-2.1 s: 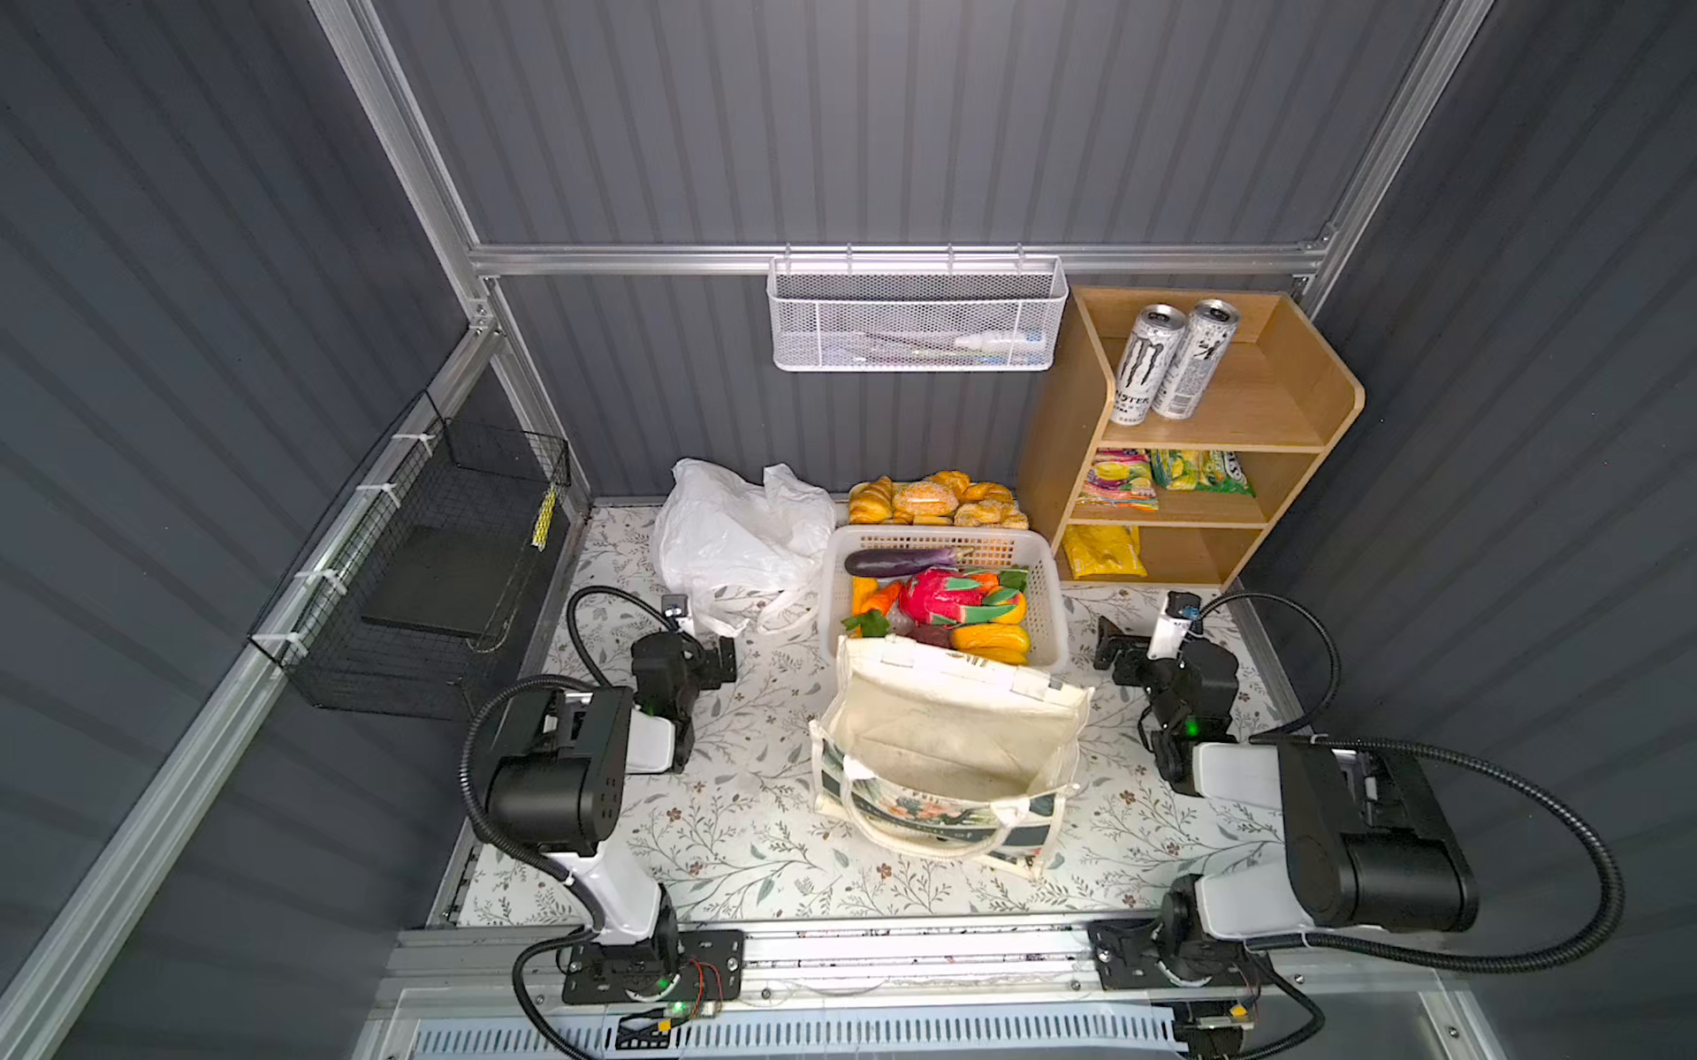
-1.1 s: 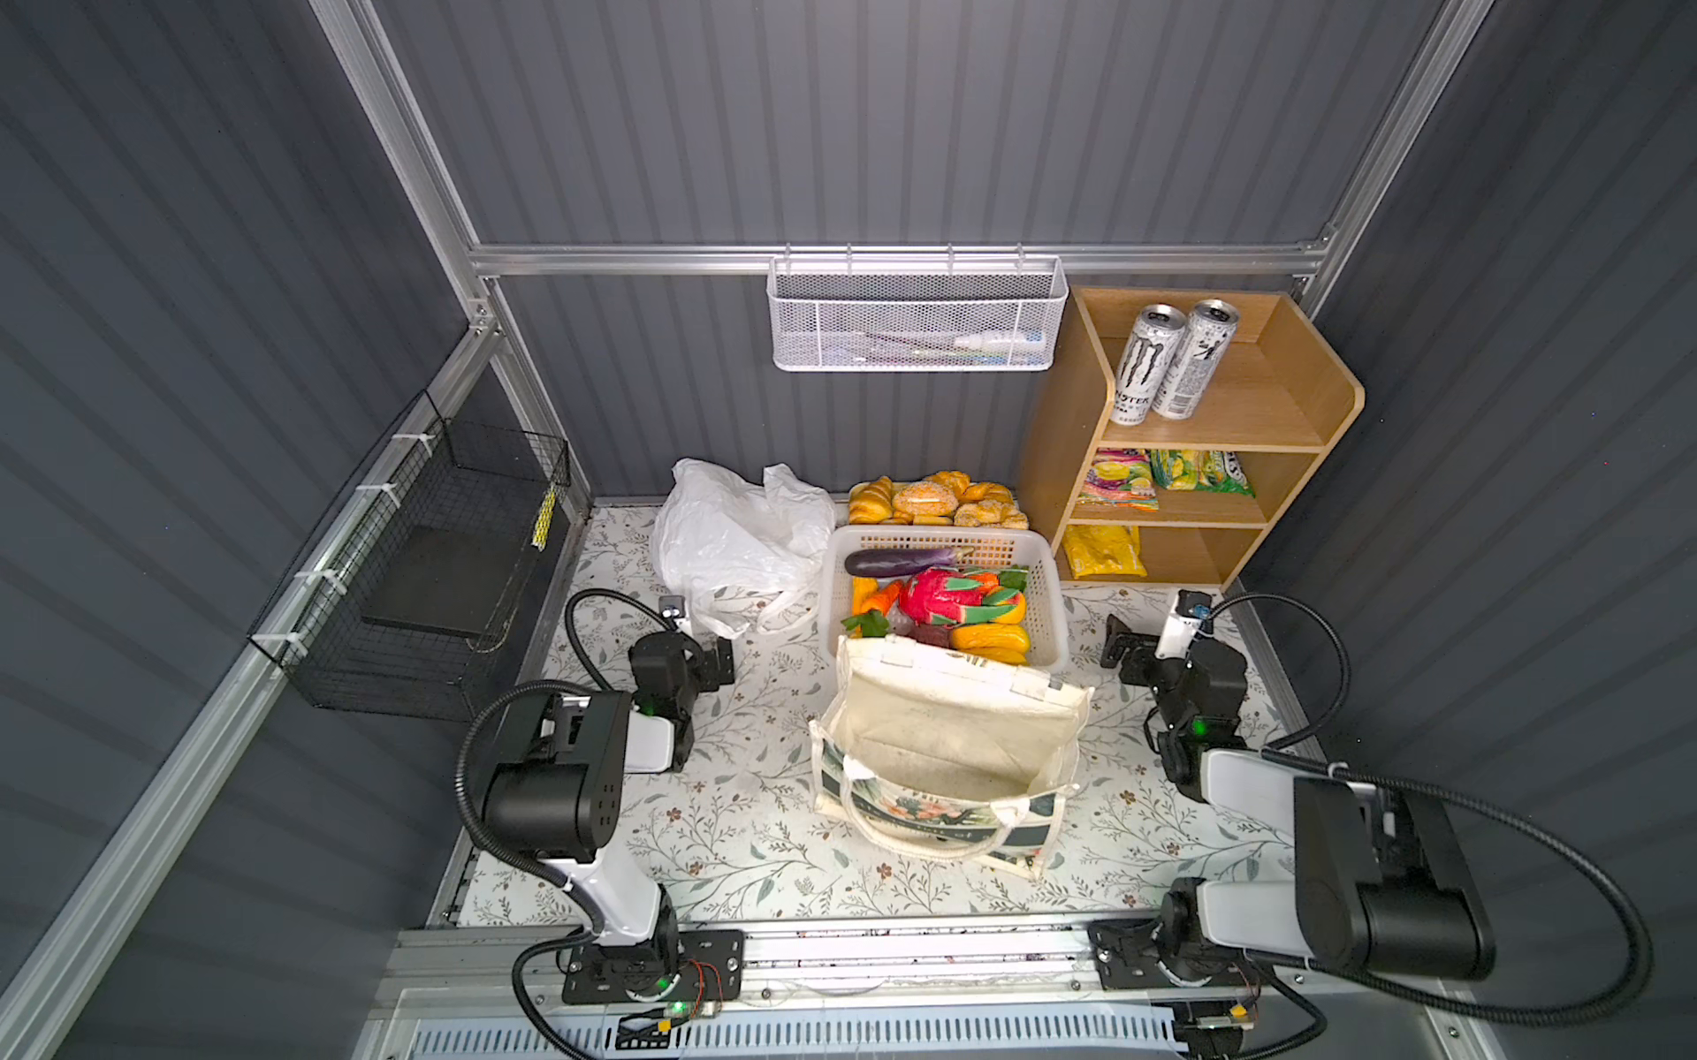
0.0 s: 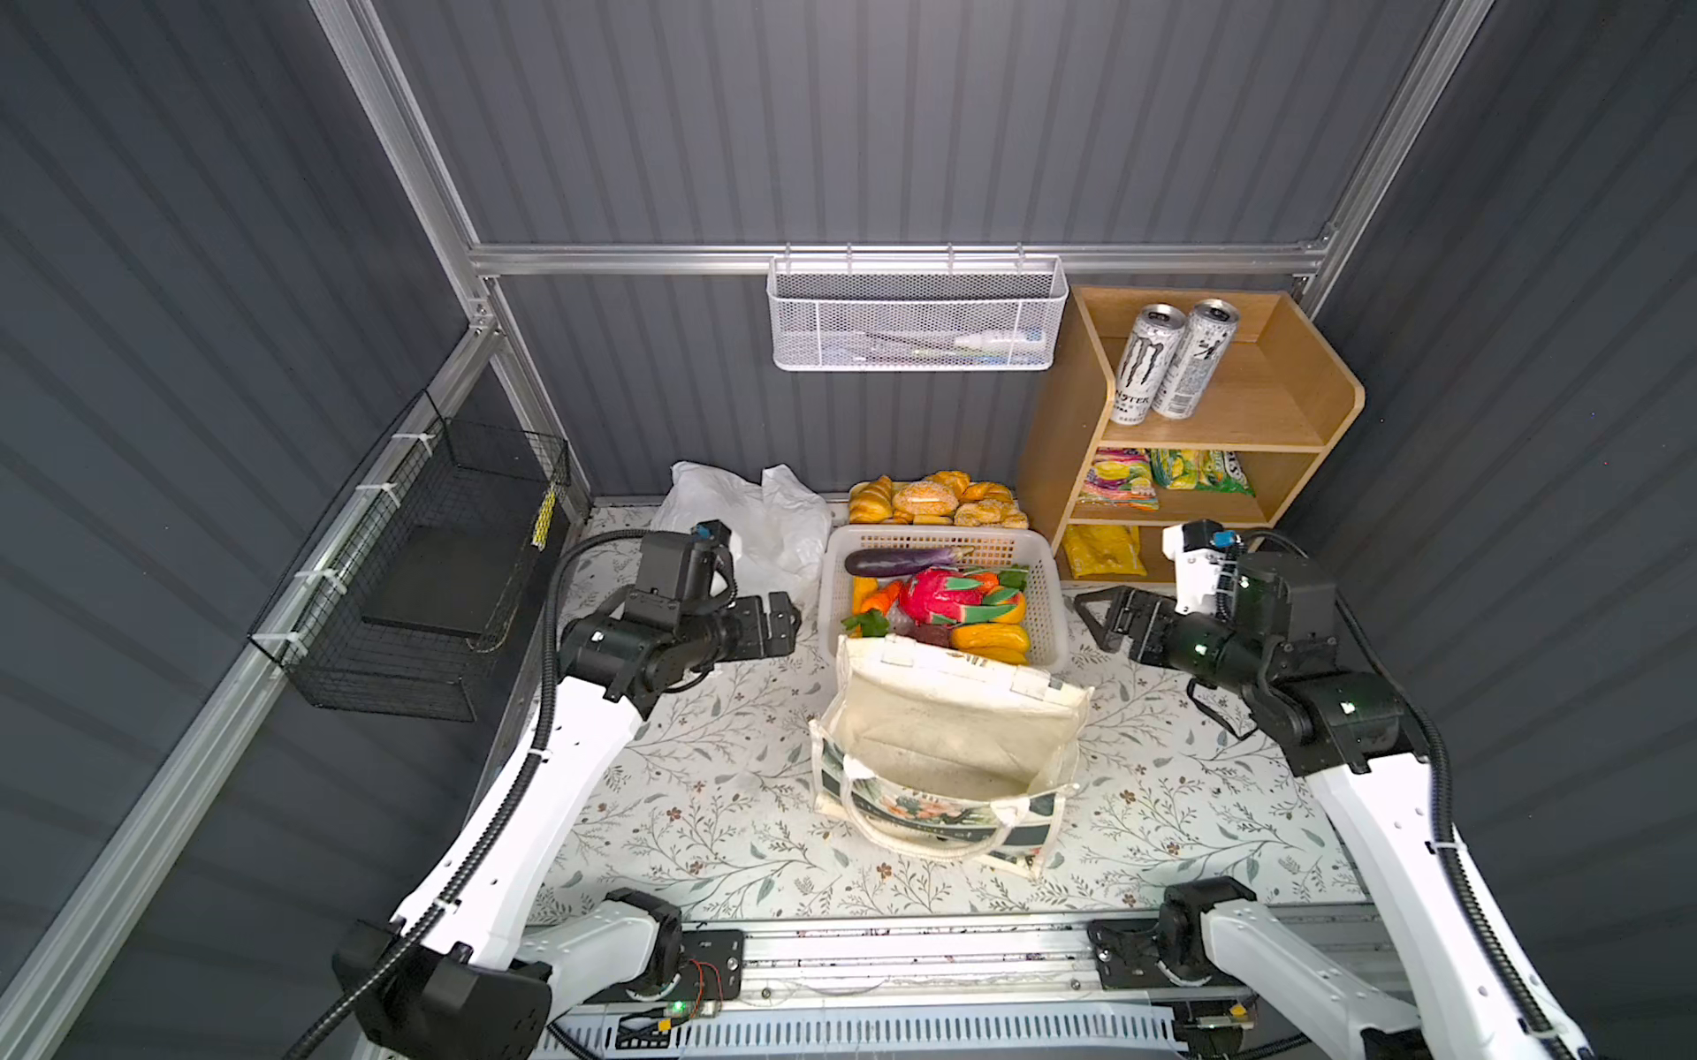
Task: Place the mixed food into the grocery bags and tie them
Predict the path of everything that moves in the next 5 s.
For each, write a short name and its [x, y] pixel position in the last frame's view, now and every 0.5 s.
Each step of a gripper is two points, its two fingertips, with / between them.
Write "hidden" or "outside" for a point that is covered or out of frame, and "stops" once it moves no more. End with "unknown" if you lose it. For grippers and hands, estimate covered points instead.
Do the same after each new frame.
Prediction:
cream canvas tote bag: [947, 753] [947, 753] [947, 753] [894, 723] [793, 681] [798, 641] [803, 639] [806, 645] stops
left gripper: [790, 599]/[793, 649] [907, 657]/[891, 702] [859, 686]/[848, 721] [809, 652]/[798, 673] [788, 551]/[777, 564] [759, 573]/[759, 619] [754, 607]/[753, 639] [736, 624]/[734, 645] [746, 630]/[743, 651] stops
right gripper: [1077, 599]/[1100, 649] [1015, 647]/[1045, 689] [978, 665]/[1013, 702] [920, 676]/[960, 694] [843, 617]/[859, 633] [850, 605]/[862, 625] [863, 615]/[871, 633] [923, 609]/[929, 630] [1108, 525]/[1118, 558] [1158, 500]/[1165, 531] [1153, 488]/[1160, 515]

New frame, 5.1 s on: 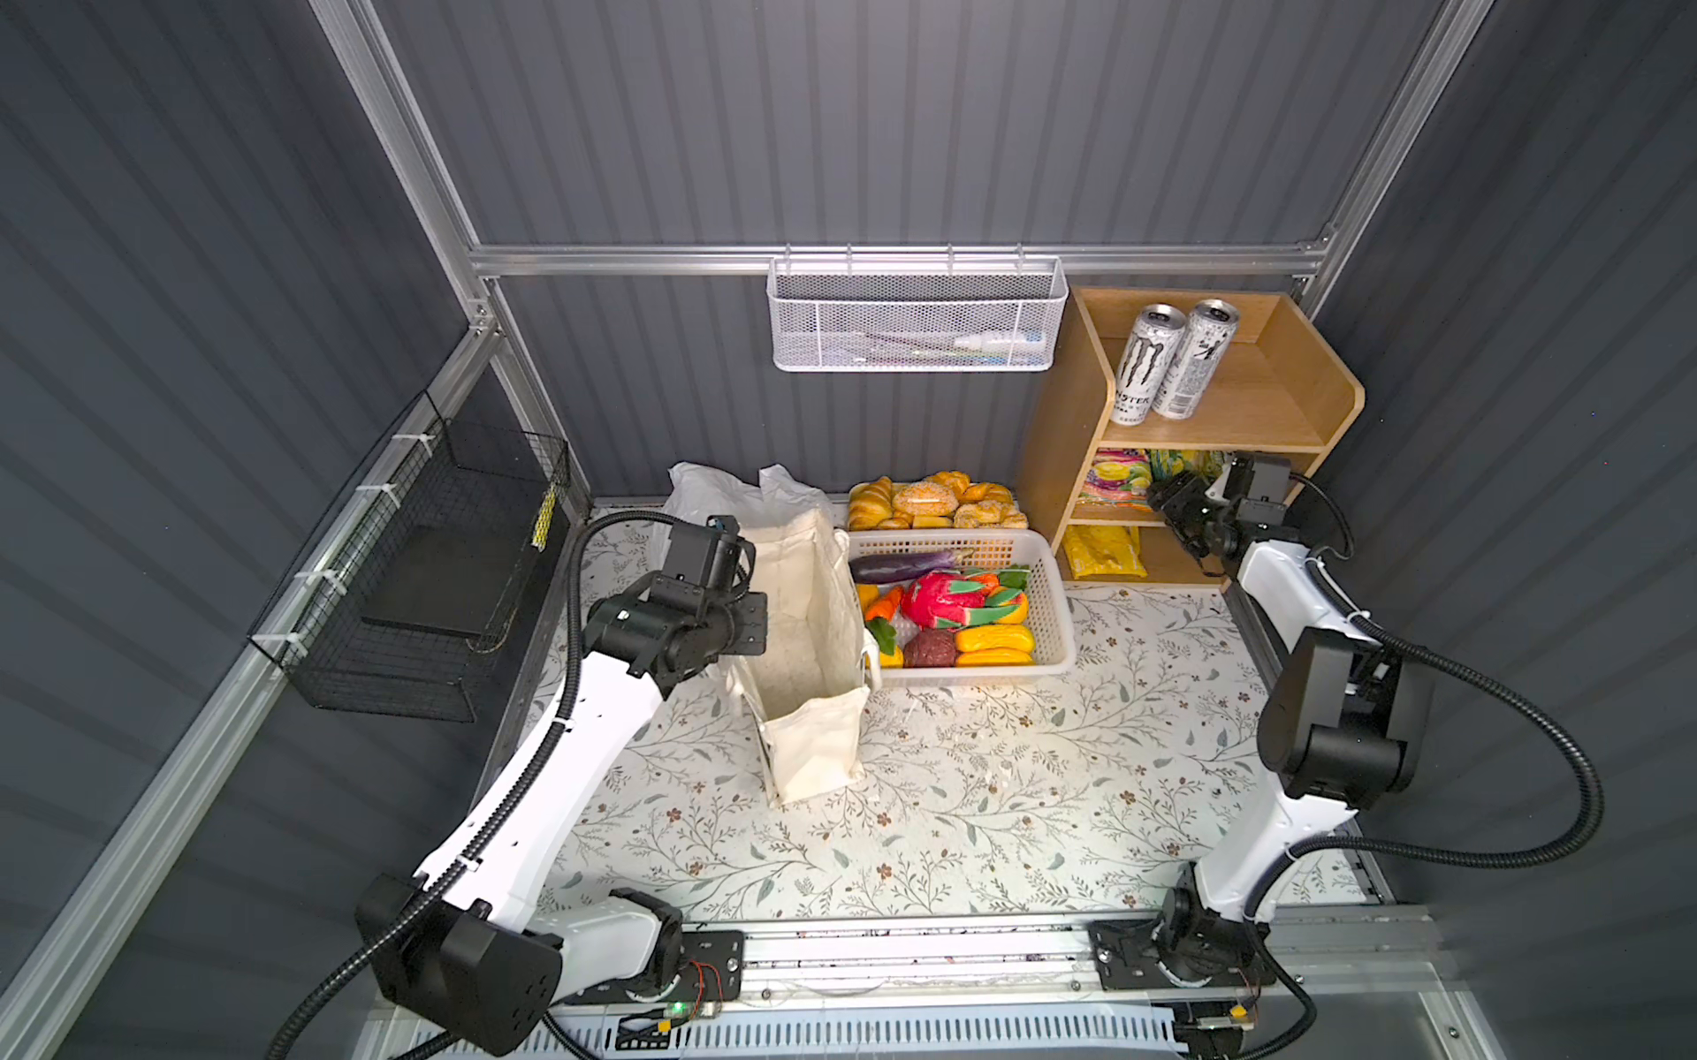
orange and pink candy packet: [1119, 480] [1119, 478] [1119, 477] [1117, 496] [1049, 515] [937, 530] [839, 600] [810, 665] stops
right gripper: [1151, 485]/[1159, 511] [1140, 484]/[1148, 504] [1129, 483]/[1137, 497] [1139, 498]/[1145, 510] [1079, 518]/[1084, 528] [969, 537]/[972, 547] [858, 576]/[871, 594] [919, 558]/[944, 595] [1099, 475]/[1120, 524] [1170, 430]/[1187, 481] [1203, 438]/[1219, 482]

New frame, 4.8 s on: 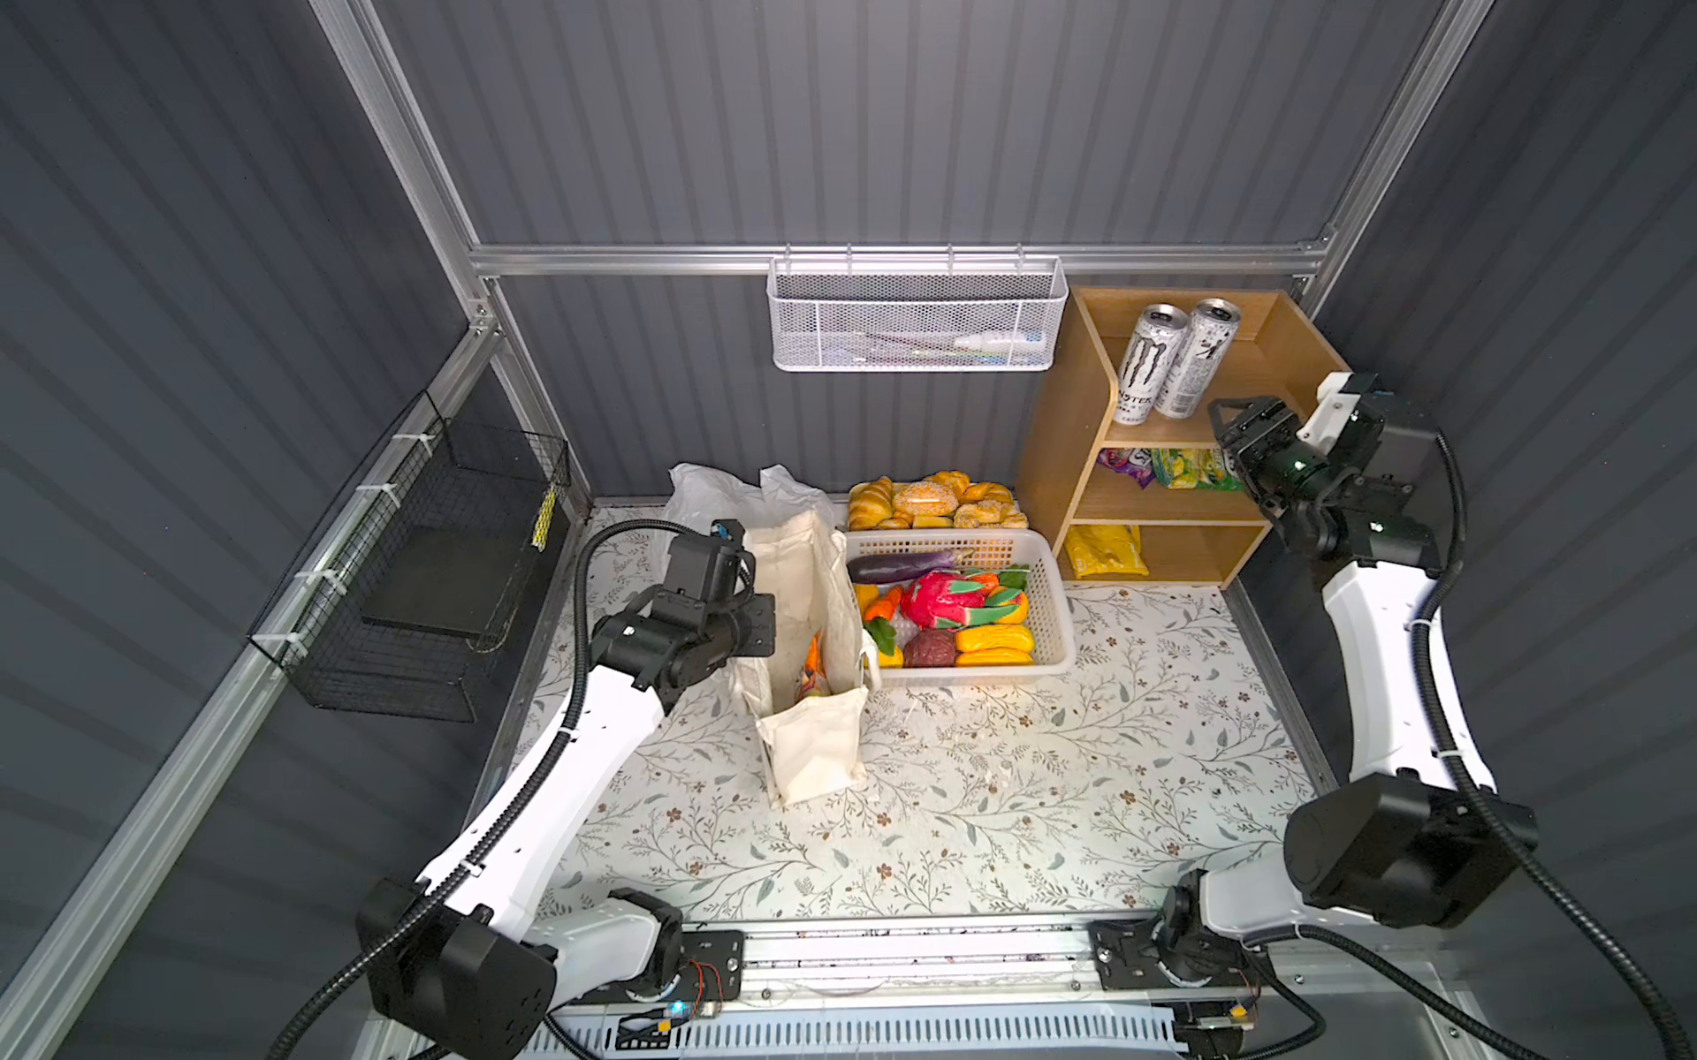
green snack packet: [1199, 469] [1199, 469] [1199, 469] [1196, 466] [1193, 466] [1187, 484] [1181, 503] [1088, 541] [883, 530] [817, 528] [778, 543]
right gripper: [1212, 403]/[1228, 456] [1191, 490]/[1206, 522] [1183, 488]/[1193, 517] [1180, 472]/[1188, 501] [1177, 466]/[1183, 482] [1181, 490]/[1186, 504] [1184, 515]/[1190, 526] [1108, 527]/[1111, 540] [907, 514]/[909, 525] [843, 505]/[845, 515] [800, 518]/[802, 528]

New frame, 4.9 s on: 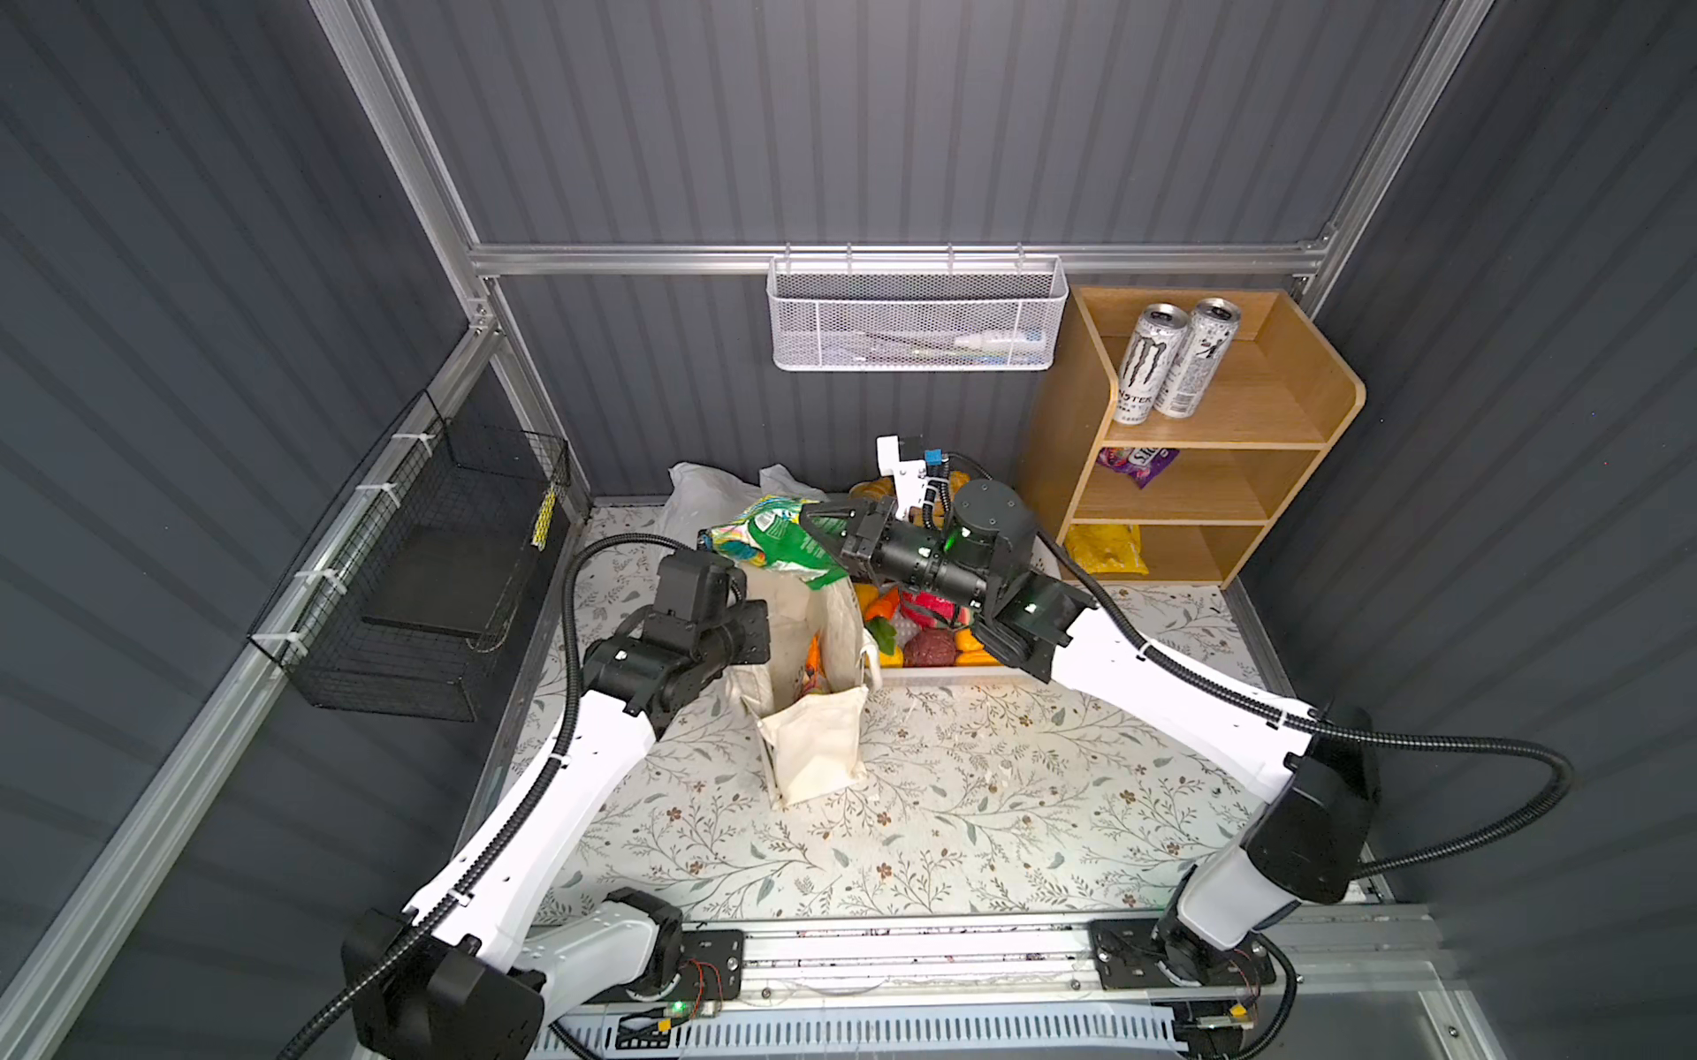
green snack packet: [780, 541] [772, 551] [788, 570] [788, 628] [788, 653] [793, 647] [791, 633] [790, 656] [790, 665] stops
left gripper: [758, 639]/[756, 660] [756, 639]/[753, 660] [756, 639]/[753, 660] [756, 639]/[753, 660] [756, 639]/[753, 660] [756, 630]/[753, 651] [730, 606]/[725, 628] [724, 563]/[723, 604] [715, 558]/[706, 595] stops
right gripper: [801, 514]/[803, 525] [796, 533]/[798, 543] [814, 554]/[830, 583] [841, 563]/[853, 594] [841, 583]/[856, 608] [839, 615]/[855, 632] [828, 621]/[842, 637] [856, 633]/[868, 649] [872, 636]/[883, 652] stops

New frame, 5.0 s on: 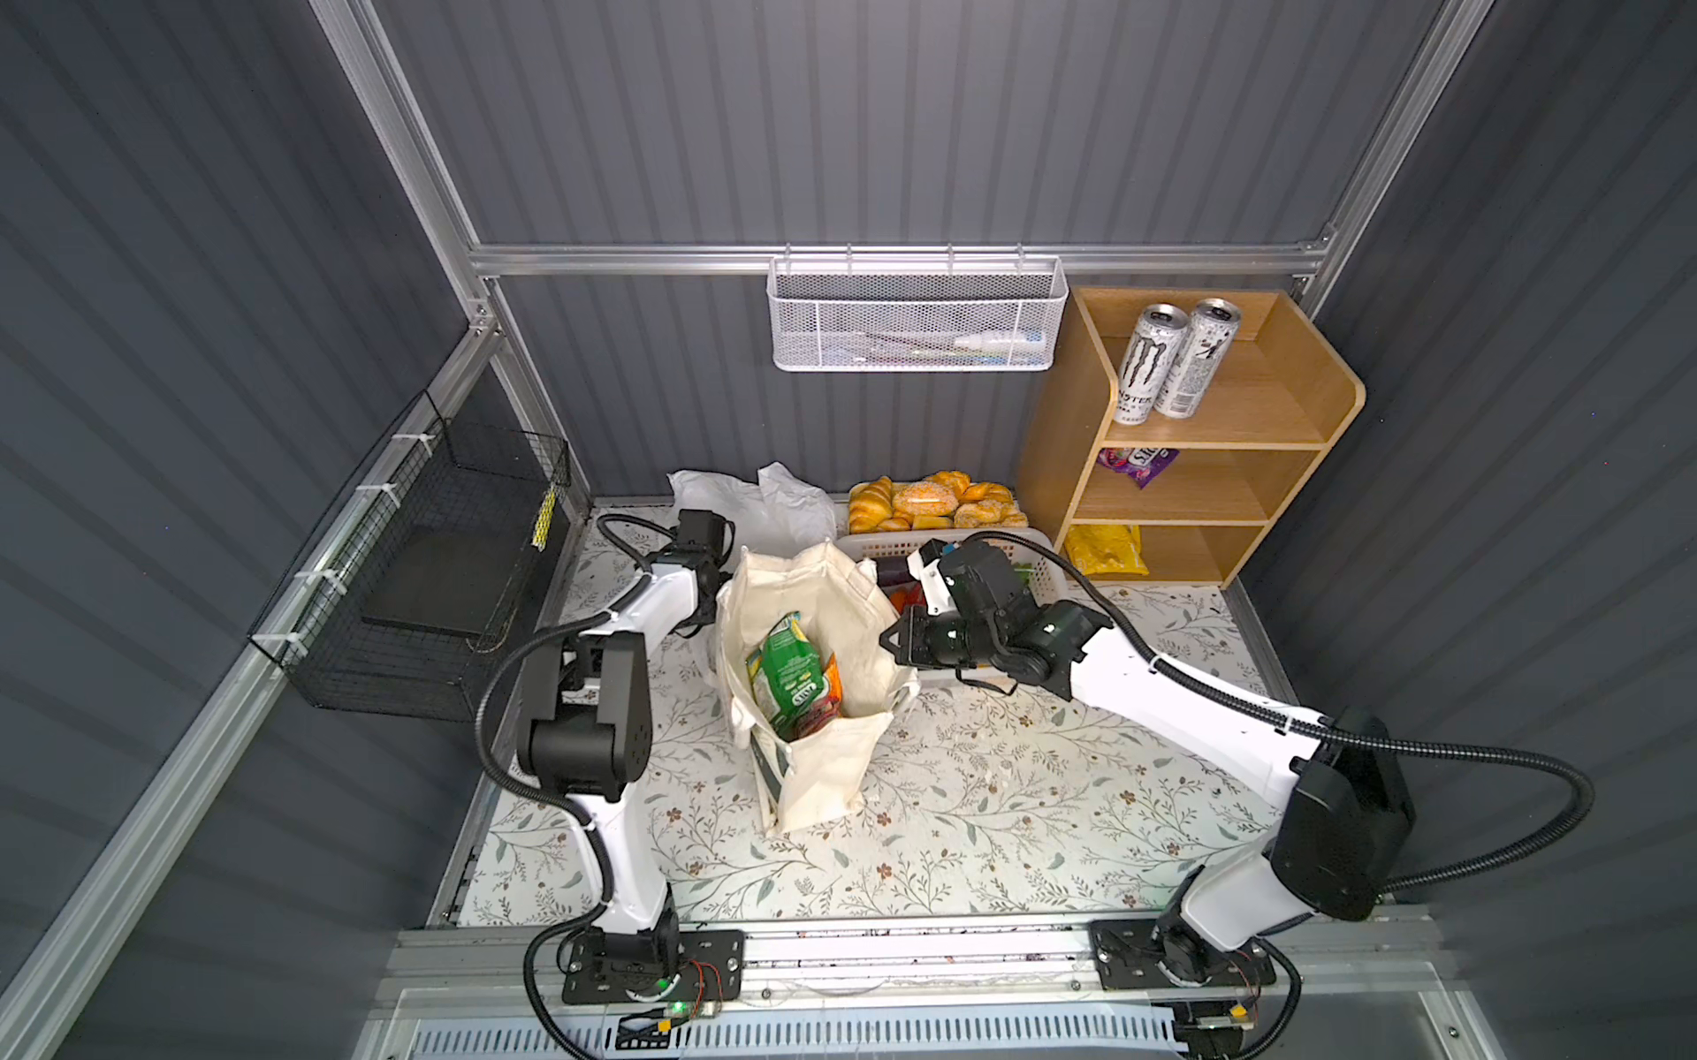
cream canvas tote bag: [814, 684] [814, 684] [814, 684] [783, 665] [774, 660] [774, 660] [728, 628] [689, 602] stops
white plastic bag: [753, 527] [746, 527] [740, 519] [736, 448] [711, 394] [741, 413] [763, 420] [778, 433] [798, 465] [813, 475] [817, 480]
orange and pink candy packet: [825, 697] [825, 697] [825, 697] [802, 672] [799, 663] [801, 662] [757, 620] [721, 586] [721, 586] hidden hidden
green snack packet: [788, 670] [788, 673] [788, 673] [765, 656] [760, 652] [761, 652] [720, 615] [687, 586] stops
left gripper: [726, 559]/[711, 594] [722, 557]/[706, 569] [729, 543]/[719, 549] [708, 414]/[710, 427] [681, 297]/[689, 311] [722, 248]/[732, 260] [740, 244]/[750, 253] [754, 265]/[764, 273] [781, 300]/[792, 309] [795, 311]/[804, 321] [803, 314]/[813, 325]
right gripper: [880, 639]/[891, 655] [880, 636]/[891, 652] [880, 636]/[891, 652] [836, 609]/[862, 631] [873, 613]/[902, 647] [866, 720]/[893, 744] [807, 719]/[832, 736] [862, 651]/[882, 671] [1026, 600]/[1038, 626] [1041, 626]/[1050, 645] [1076, 657]/[1084, 673]

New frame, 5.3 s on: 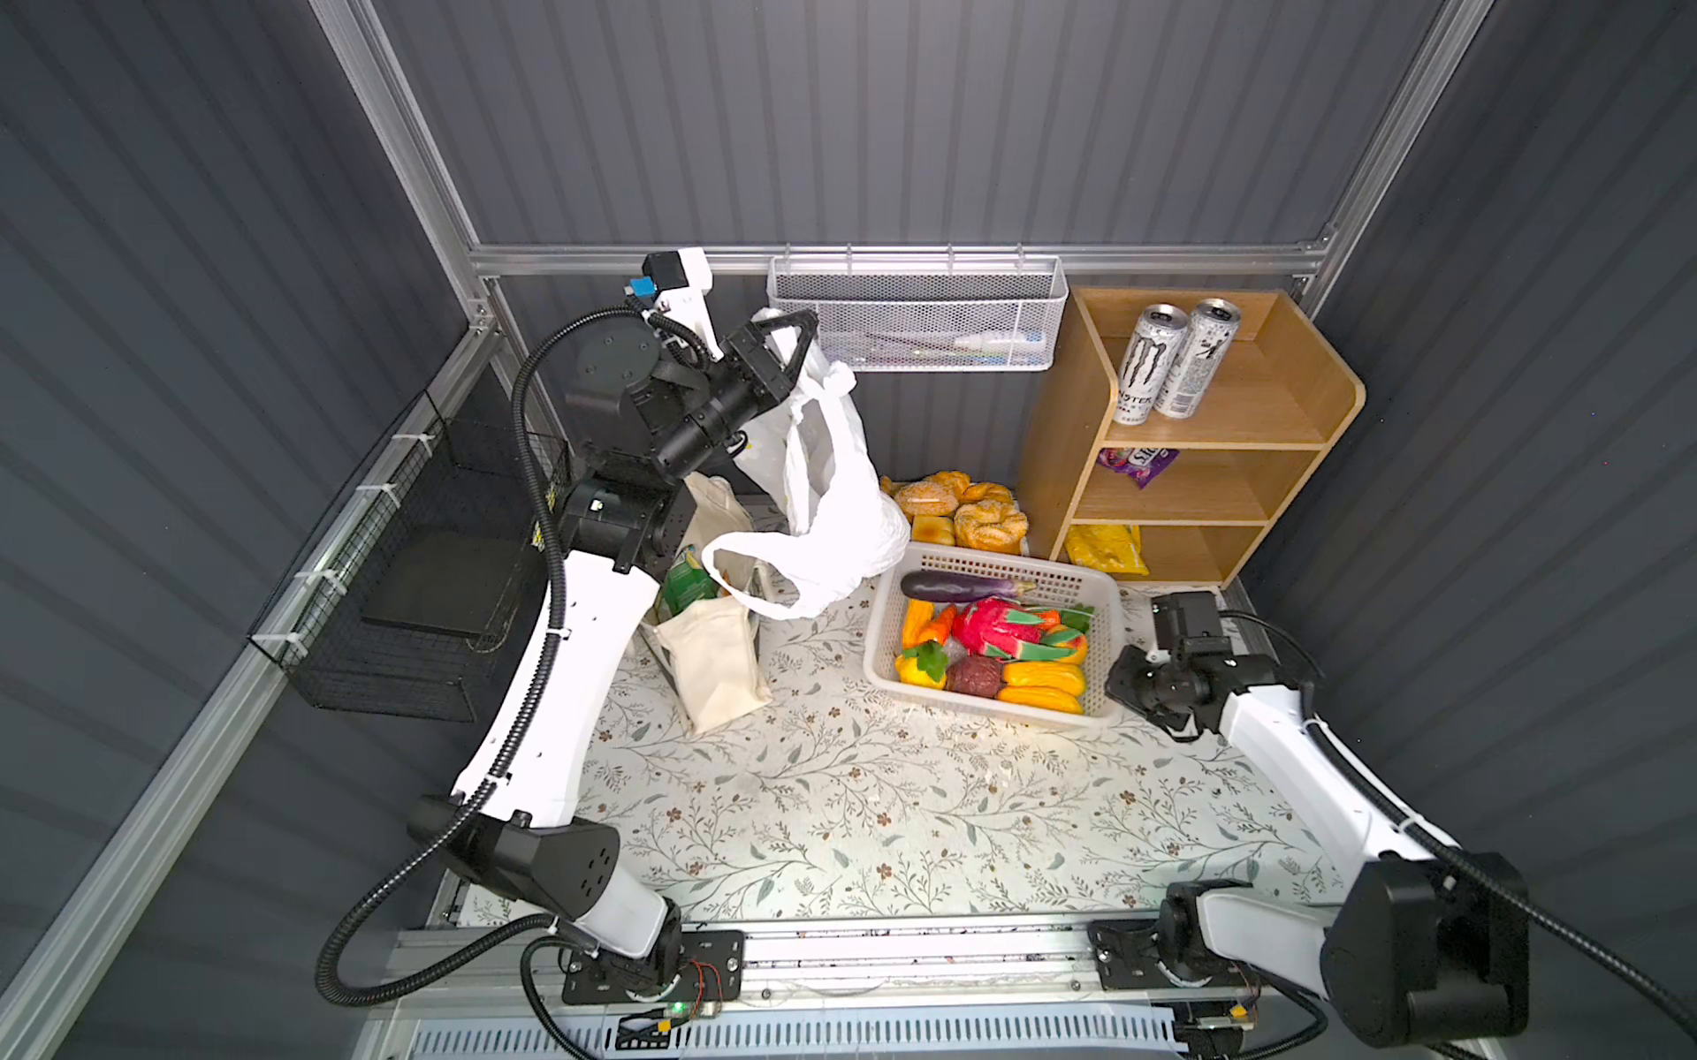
white plastic bag: [814, 480] [808, 475] [781, 464] [772, 473] [807, 494] [852, 516] [897, 539] [893, 542] [865, 536] [868, 526] [862, 522]
white basket of vegetables: [992, 636] [1001, 636] [1002, 636] [1025, 641] [1039, 643] stops
left gripper: [806, 313]/[817, 323] [781, 321]/[790, 333] [729, 323]/[737, 336] [741, 329]/[749, 342] [801, 355]/[809, 370] [866, 387]/[873, 405] [930, 419]/[936, 439] [873, 466]/[878, 499] [755, 520]/[758, 571] [771, 536]/[771, 578] [777, 517]/[785, 556]
right gripper: [1108, 681]/[1116, 697] [996, 642]/[1017, 662] [840, 595]/[858, 615] [861, 589]/[877, 609] [902, 582]/[918, 607] [922, 564]/[940, 599] [943, 546]/[961, 591] [937, 529]/[952, 564] [920, 511]/[928, 527] [923, 491]/[928, 505] [915, 488]/[920, 501]

